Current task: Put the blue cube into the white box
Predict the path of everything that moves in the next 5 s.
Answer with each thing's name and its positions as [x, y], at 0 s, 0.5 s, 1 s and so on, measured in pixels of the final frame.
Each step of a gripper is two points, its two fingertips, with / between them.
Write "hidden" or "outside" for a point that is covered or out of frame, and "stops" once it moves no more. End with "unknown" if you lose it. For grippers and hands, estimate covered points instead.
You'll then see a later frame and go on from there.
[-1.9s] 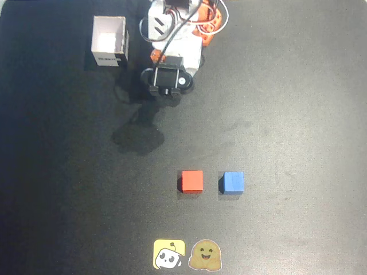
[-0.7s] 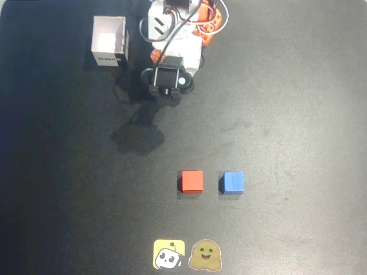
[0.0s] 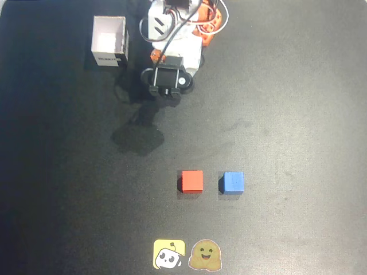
gripper: [173, 98]/[173, 98] [173, 98]/[173, 98] [173, 98]/[173, 98] [173, 98]/[173, 98] [173, 99]/[173, 99] [186, 125]/[186, 125] [227, 167]/[227, 166] [238, 187]/[239, 177] [247, 194]/[249, 172] [251, 196]/[253, 171] [251, 199]/[252, 178]

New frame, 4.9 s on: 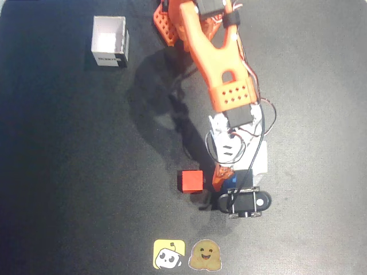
blue cube: [233, 183] [230, 179] [227, 176] [199, 153] [155, 117] [111, 81] [102, 53] [95, 31] [101, 31] [108, 32] [112, 40]
gripper: [251, 199]/[253, 175] [248, 200]/[249, 187] [241, 191]/[242, 179] [228, 177]/[228, 163] [170, 150]/[172, 137] [110, 106]/[116, 94] [102, 69]/[110, 59] [88, 48]/[99, 40] [97, 47]/[108, 39] [99, 45]/[111, 36] [99, 42]/[103, 39]

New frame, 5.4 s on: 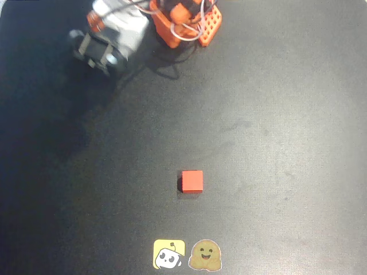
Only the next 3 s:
gripper: [96, 65]/[96, 65] [165, 115]/[165, 115] [185, 106]/[185, 106] [186, 101]/[186, 101] stops

